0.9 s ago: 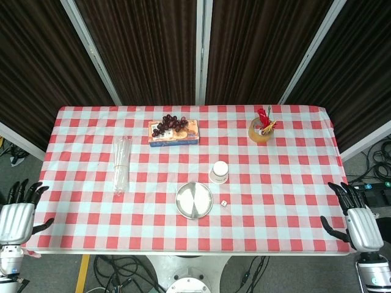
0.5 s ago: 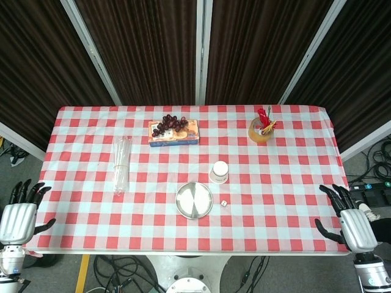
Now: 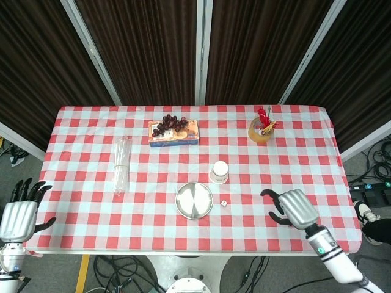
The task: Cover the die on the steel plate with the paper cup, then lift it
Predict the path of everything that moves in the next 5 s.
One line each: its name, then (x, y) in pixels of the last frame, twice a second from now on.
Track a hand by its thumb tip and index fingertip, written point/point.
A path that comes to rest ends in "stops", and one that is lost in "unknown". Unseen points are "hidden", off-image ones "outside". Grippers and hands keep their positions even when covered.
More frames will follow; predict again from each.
small white die: (224, 203) (224, 203) (223, 203) (215, 202) (196, 200) (191, 198) (191, 198) (191, 198) hidden hidden hidden
white paper cup: (219, 172) (219, 172) (219, 172) (219, 172) (219, 172) (219, 172) (219, 172) (213, 176) (198, 190) (191, 199) (190, 202)
left robot hand: (56, 219)/(51, 186) (53, 219)/(48, 187) stops
right robot hand: (269, 213)/(261, 195) (234, 211)/(224, 200) (227, 207)/(219, 198) (217, 205)/(212, 199) (205, 201)/(198, 192) (217, 186)/(217, 172) (220, 184)/(216, 160) (214, 184)/(208, 163) (200, 196)/(192, 182) (192, 207)/(183, 194) (192, 210)/(182, 196)

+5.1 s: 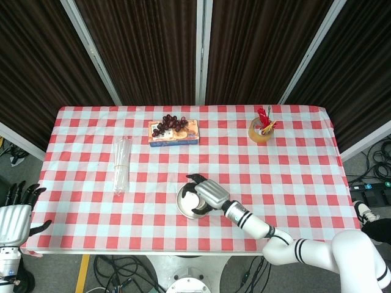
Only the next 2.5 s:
white paper cup: (191, 202) (193, 200) (193, 197) (195, 194) (197, 192) (215, 173)
right robot hand: (192, 210)/(183, 197) (192, 208)/(184, 195) (192, 204)/(184, 191) (193, 202)/(185, 189) (194, 200)/(186, 187) (212, 179)/(207, 157)

